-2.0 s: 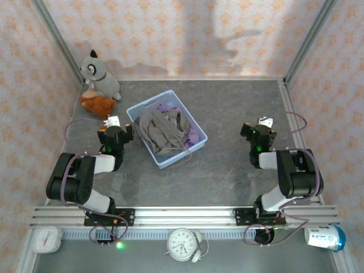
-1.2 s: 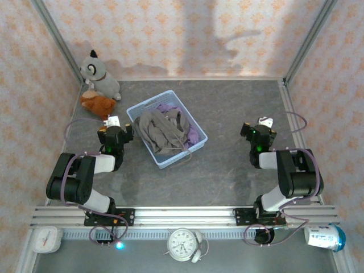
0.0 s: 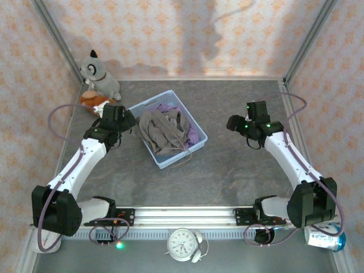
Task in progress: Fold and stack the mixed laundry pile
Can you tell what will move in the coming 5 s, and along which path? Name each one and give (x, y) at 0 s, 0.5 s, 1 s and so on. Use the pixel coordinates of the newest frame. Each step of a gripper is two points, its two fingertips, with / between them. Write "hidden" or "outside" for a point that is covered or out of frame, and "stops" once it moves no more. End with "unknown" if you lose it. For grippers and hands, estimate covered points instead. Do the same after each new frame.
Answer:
light blue plastic basket: (167, 129) (167, 129) (170, 126) (235, 114) (261, 118) (261, 118) (270, 118) (283, 117) stops
grey drawstring shorts: (163, 131) (163, 131) (165, 127) (229, 115) (254, 118) (254, 118) (263, 118) (276, 118) (277, 117) (275, 106) (253, 92)
purple garment: (178, 126) (178, 126) (181, 122) (242, 113) (268, 119) (268, 119) (275, 119) (286, 118) stops
robot's left gripper: (108, 127)/(127, 117) (115, 143)/(132, 130) (116, 150)/(133, 137) (120, 149)/(137, 137) (136, 139)/(154, 130) (153, 132)/(171, 124) (159, 132)/(178, 124) (159, 131)/(178, 124) (159, 130)/(178, 122) (157, 125)/(177, 118) (151, 111)/(169, 103)
robot's right gripper: (232, 124)/(247, 130) (203, 136)/(212, 139) (208, 137)/(209, 138) (264, 133)/(265, 133) (283, 129)/(296, 136) (242, 116)/(258, 121) (241, 126)/(256, 128) (255, 120)/(272, 126) (262, 115)/(271, 119) (276, 107)/(276, 107) (268, 73)/(268, 73)

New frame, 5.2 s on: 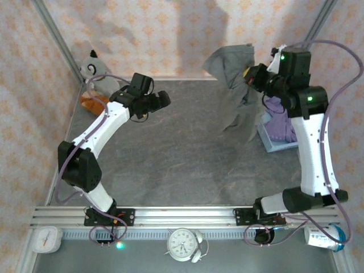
grey drawstring shorts: (239, 88) (192, 135) (192, 135) (191, 132) (191, 126) (193, 112) (193, 98) (187, 110) (185, 117) (186, 117) (188, 117)
robot's left gripper: (147, 110)/(166, 101) (134, 124)/(152, 116) (148, 152)/(167, 150) (161, 165)/(179, 168) (169, 158)/(169, 158) (153, 75)/(153, 75) (138, 77)/(138, 77) (143, 65)/(143, 65) (142, 98)/(162, 92) (140, 142)/(156, 137) (147, 154)/(160, 152)
robot's right gripper: (248, 74)/(248, 74) (207, 98)/(219, 105) (218, 129)/(231, 136) (206, 154)/(215, 157) (216, 151)/(216, 151) (229, 82)/(229, 82) (229, 98)/(229, 98) (221, 89)/(223, 90) (218, 94)/(230, 100) (209, 138)/(220, 142) (223, 132)/(234, 137)

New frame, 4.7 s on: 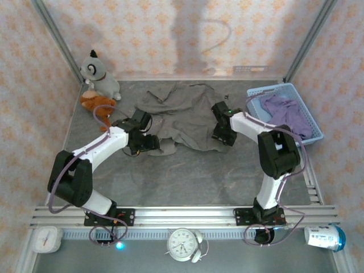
grey drawstring shorts: (187, 117) (188, 117) (190, 116) (189, 118) (188, 122) (188, 122) (188, 122) (188, 122) (187, 106) (186, 125) (185, 137)
robot's left gripper: (141, 150)/(155, 147) (151, 154)/(162, 153) (156, 148)/(156, 148) (129, 110)/(135, 112) (127, 142)/(148, 141) (137, 156)/(152, 150) (136, 162)/(151, 155) (141, 169)/(150, 161) (148, 122)/(148, 122) (124, 66)/(124, 66) (130, 154)/(130, 154)
robot's right gripper: (218, 138)/(227, 142) (223, 133)/(236, 139) (230, 145)/(231, 146) (238, 122)/(238, 122) (233, 140)/(246, 147) (228, 142)/(238, 148) (228, 139)/(240, 148) (232, 141)/(235, 145) (228, 106)/(228, 106) (243, 69)/(244, 69) (235, 153)/(235, 153)

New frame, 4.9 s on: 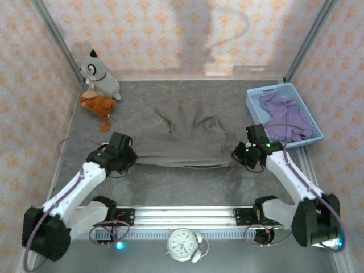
grey drawstring shorts: (186, 140) (182, 125) (188, 57) (188, 108) (192, 119) (196, 130) (198, 135) (197, 135) (196, 136) (195, 136) (192, 135)
robot's left gripper: (132, 159)/(132, 159) (139, 117)/(139, 117) (138, 27)/(138, 27) (146, 115)/(146, 115) (136, 135)/(151, 127) (159, 107)/(171, 101) (163, 110)/(167, 109) (146, 126)/(146, 126) (147, 119)/(157, 116) (154, 112)/(163, 108) (141, 111)/(154, 106)
robot's right gripper: (235, 157)/(235, 157) (227, 116)/(227, 117) (237, 29)/(237, 29) (233, 128)/(234, 128) (234, 133)/(245, 139) (237, 116)/(247, 122) (229, 106)/(234, 109) (231, 106)/(236, 110) (223, 105)/(232, 111) (233, 136)/(248, 145) (235, 149)/(252, 159)

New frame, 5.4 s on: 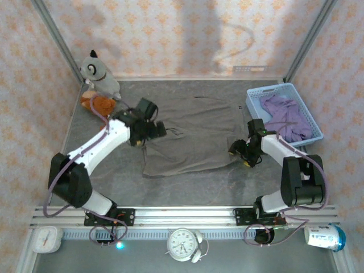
grey drawstring shorts: (192, 135) (192, 135) (194, 136) (193, 127) (194, 114) (195, 112) (195, 113) (190, 121) (178, 138) stops
robot's left gripper: (140, 139)/(160, 133) (139, 171)/(154, 163) (149, 171)/(149, 171) (145, 137)/(145, 137) (149, 92)/(149, 92) (148, 96)/(162, 87) (163, 113)/(169, 110) (153, 130)/(159, 128) (137, 143)/(144, 140) stops
robot's right gripper: (232, 153)/(244, 162) (233, 154)/(243, 161) (239, 158)/(239, 158) (242, 145)/(242, 145) (236, 110)/(237, 110) (229, 86)/(241, 96) (218, 109)/(229, 115) (216, 127)/(227, 132) (210, 138)/(222, 143) (223, 132)/(231, 136) (223, 137)/(225, 139)

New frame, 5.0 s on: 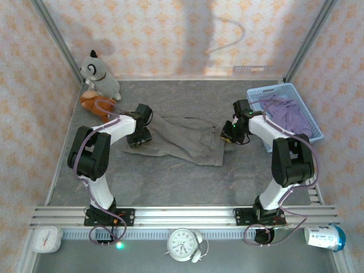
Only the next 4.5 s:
robot's left gripper: (135, 143)/(145, 140) (135, 146)/(144, 142) (131, 144)/(147, 138) (135, 117)/(150, 112) (145, 115)/(148, 114) (136, 117)/(142, 114) (143, 121)/(155, 117) (156, 138)/(168, 134) (156, 141)/(168, 138) (168, 139)/(169, 139)
robot's right gripper: (223, 137)/(225, 139) (226, 119)/(226, 119) (224, 114)/(231, 119) (207, 125)/(213, 127) (210, 139)/(215, 141) (207, 133)/(220, 139) (225, 123)/(242, 132) (217, 134)/(235, 140) (217, 138)/(225, 140) (226, 139)/(228, 139)

